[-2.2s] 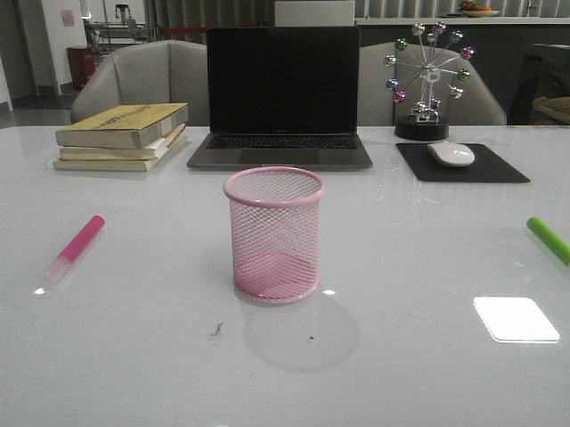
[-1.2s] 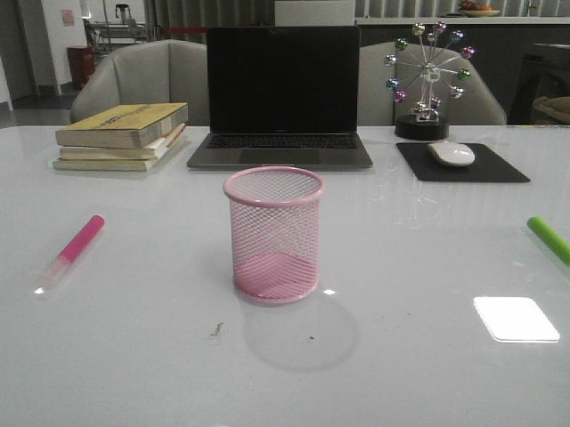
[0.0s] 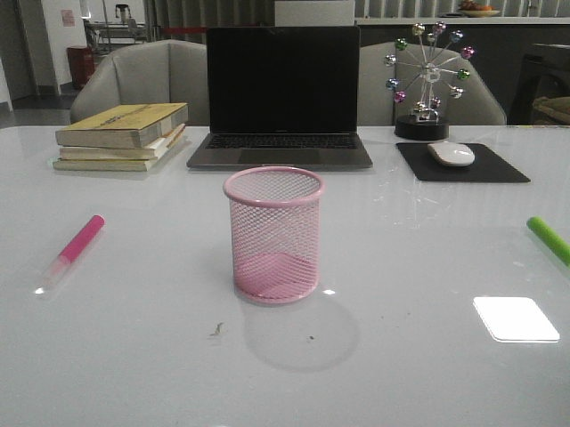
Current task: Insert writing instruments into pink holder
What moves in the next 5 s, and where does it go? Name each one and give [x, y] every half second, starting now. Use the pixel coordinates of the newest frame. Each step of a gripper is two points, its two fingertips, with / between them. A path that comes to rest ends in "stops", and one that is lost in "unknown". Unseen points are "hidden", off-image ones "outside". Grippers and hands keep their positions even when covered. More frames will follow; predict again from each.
green marker: [562, 251] [562, 251] [562, 251] [562, 251] [564, 251] [565, 251] [534, 225] [398, 141] [286, 104] [272, 187] [272, 215]
robot's right gripper: outside outside outside outside [550, 237]/outside [541, 246]/outside [540, 206]/[567, 206] [389, 1]/[416, 2] [261, 35]/[289, 35] [241, 126]/[281, 120] outside

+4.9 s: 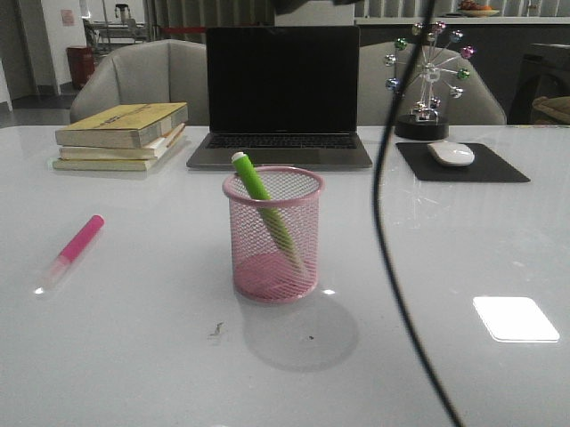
pink marker: [71, 254] [71, 254] [71, 254] [71, 254] [71, 254] [71, 254] [70, 254] [63, 254] [45, 234] [102, 66] [264, 76]
robot's left gripper: outside outside outside outside outside/[29, 176] [37, 204]/[92, 203] [64, 225]/[108, 226] [68, 238]/[99, 239] [71, 228]/[88, 229] [121, 20]/[140, 21] outside
robot's right gripper: outside [565, 35]/outside outside outside outside stops

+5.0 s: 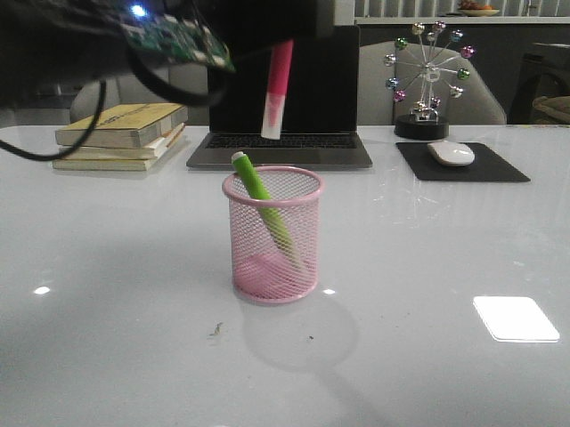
pink marker: [279, 78] [280, 142] [282, 205] [282, 218] stops
robot's left gripper: [295, 4]/[317, 3] [319, 102]/[343, 106] [311, 105]/[348, 110] outside outside outside outside outside outside outside outside

